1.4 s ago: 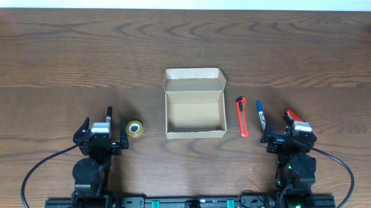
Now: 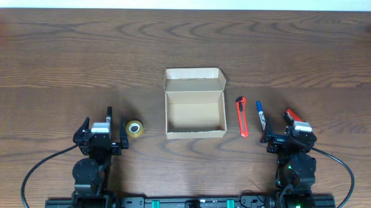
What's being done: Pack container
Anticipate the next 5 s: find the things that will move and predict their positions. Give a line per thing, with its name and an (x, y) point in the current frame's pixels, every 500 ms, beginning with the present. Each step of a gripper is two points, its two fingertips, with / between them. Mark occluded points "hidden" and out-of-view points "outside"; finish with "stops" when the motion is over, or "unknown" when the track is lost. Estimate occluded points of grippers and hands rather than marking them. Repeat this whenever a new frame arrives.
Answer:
red utility knife: (242, 117) (242, 117) (242, 117) (242, 117) (242, 117) (242, 117) (242, 117) (242, 117) (242, 117) (245, 116) (244, 108)
robot's right gripper: (269, 118)/(301, 122) (262, 116)/(293, 117) (255, 94)/(286, 93) (244, 104)/(274, 101) (236, 125)/(263, 123) (233, 115)/(260, 114) (230, 119)/(256, 119) (231, 120)/(256, 120) (232, 120)/(257, 120) (244, 120)/(246, 120) (244, 118)/(245, 118)

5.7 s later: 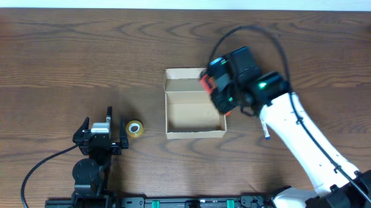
red utility knife: (215, 95) hidden hidden (198, 116) stops
robot's right gripper: (212, 101)/(212, 101) (204, 114)/(204, 114) (201, 116)/(201, 115) (200, 118)/(200, 116) (201, 121)/(203, 110) (248, 71)/(275, 60) (269, 82)/(298, 75) (255, 108)/(279, 103) (253, 119)/(275, 111) (258, 122)/(280, 114) (258, 125)/(279, 118)

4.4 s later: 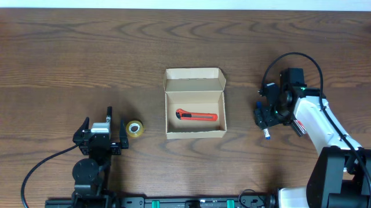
blue and white marker: (263, 120) (263, 120) (263, 120) (263, 118) (262, 117) (262, 115) (238, 111) (215, 106) (202, 111) (201, 124) (201, 128)
robot's right gripper: (257, 122)/(279, 114) (258, 125)/(279, 117) (257, 129)/(277, 123) (262, 127)/(270, 124) (266, 124)/(266, 124) (263, 120)/(263, 120) (253, 89)/(253, 89) (211, 99)/(211, 99) (209, 112)/(209, 112) (208, 126)/(208, 120) (199, 106)/(203, 93)

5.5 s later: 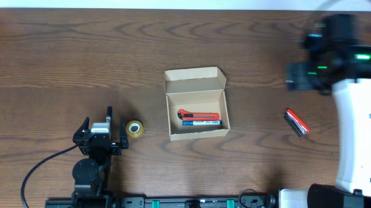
red and black stapler: (296, 122) (296, 122) (296, 122) (296, 122) (296, 122) (296, 122) (296, 122) (296, 122) (295, 122) (294, 119) (288, 106)
robot's right gripper: (290, 82)/(323, 80) (309, 91)/(342, 89) (299, 86)/(318, 71) (287, 111)/(300, 103) (292, 118)/(310, 107) (292, 123)/(309, 113) (288, 125)/(308, 112) (288, 128)/(307, 118) (291, 125)/(303, 118) (294, 121)/(295, 120) (285, 116)/(286, 116)

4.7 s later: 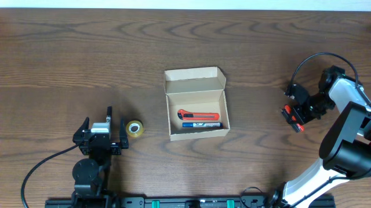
red and black stapler: (293, 118) (285, 97) (254, 94) (217, 102) (211, 107) (205, 112) (200, 116) stops
robot's left gripper: (90, 118)/(121, 119) (90, 118)/(121, 119) (90, 118)/(121, 119) (90, 118)/(121, 119) (90, 118)/(121, 119) (90, 118)/(121, 119) (90, 118)/(121, 119) (94, 126)/(123, 125) (80, 122)/(114, 115) (91, 105)/(122, 101) (108, 112)/(136, 109)
robot's right gripper: (291, 120)/(292, 119) (284, 105)/(284, 105) (247, 72)/(248, 71) (209, 106)/(209, 105) (206, 116)/(206, 115) (202, 127)/(200, 112) (192, 99)/(203, 69) (255, 65)/(289, 52) (284, 66)/(318, 64) (285, 70)/(316, 70) (285, 69)/(316, 70)

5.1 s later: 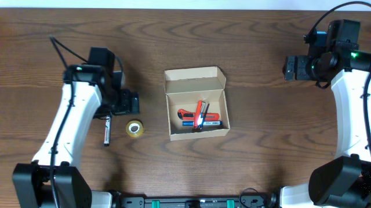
robot's left gripper: (110, 113)/(138, 110) (131, 127)/(157, 130) (133, 126)/(158, 128) (133, 128)/(159, 130) (140, 130)/(150, 131) (134, 128)/(146, 129) (133, 126)/(146, 128) (139, 129)/(141, 129) (154, 86)/(156, 87) (207, 118)/(207, 120) (202, 126)/(202, 133)

